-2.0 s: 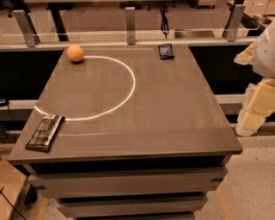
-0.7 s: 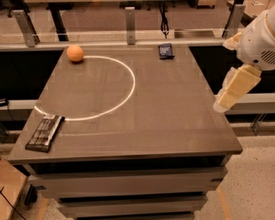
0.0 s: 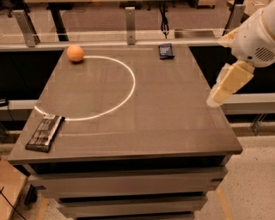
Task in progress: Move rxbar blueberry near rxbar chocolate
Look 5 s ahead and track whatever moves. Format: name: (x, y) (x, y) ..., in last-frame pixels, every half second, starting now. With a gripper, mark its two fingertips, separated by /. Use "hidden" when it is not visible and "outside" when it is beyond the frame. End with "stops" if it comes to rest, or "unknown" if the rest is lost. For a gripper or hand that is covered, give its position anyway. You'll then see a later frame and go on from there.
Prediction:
robot gripper: (211, 103)/(220, 41) (196, 87)/(209, 34) (183, 77)/(202, 32) (175, 70)/(196, 32) (171, 66)/(194, 32) (168, 64)/(192, 32) (166, 61)/(191, 34) (164, 60)/(191, 37) (160, 61)/(186, 40) (155, 62)/(181, 43) (153, 61)/(177, 44)

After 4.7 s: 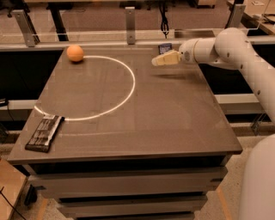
blue rxbar blueberry bar: (166, 51) (166, 51) (166, 51) (166, 51) (166, 51) (163, 49) (161, 46) (157, 42) (145, 44) (131, 57) (131, 59)
robot gripper: (154, 62)/(180, 44) (152, 60)/(176, 45) (152, 60)/(175, 46) (154, 59)/(174, 47) (158, 56)/(171, 50) (157, 53)/(168, 47) (157, 50)/(166, 45) (154, 46)/(162, 40) (144, 48)/(151, 42) (132, 60)/(138, 53) (131, 62)/(137, 55)

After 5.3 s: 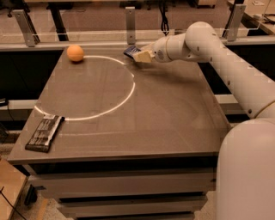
blue rxbar blueberry bar: (135, 54) (132, 54) (126, 54) (115, 63) (101, 78) (95, 80) (85, 84) (82, 94) (78, 104) (77, 107) (79, 109)
robot gripper: (135, 57)/(140, 50) (132, 57)/(138, 50) (128, 58)/(134, 50) (120, 67)/(124, 57) (108, 82)/(110, 70) (103, 84)/(105, 72) (95, 88)/(95, 75) (91, 97)/(91, 84) (87, 106)/(86, 93) (87, 110)/(85, 93) (90, 119)/(86, 88)

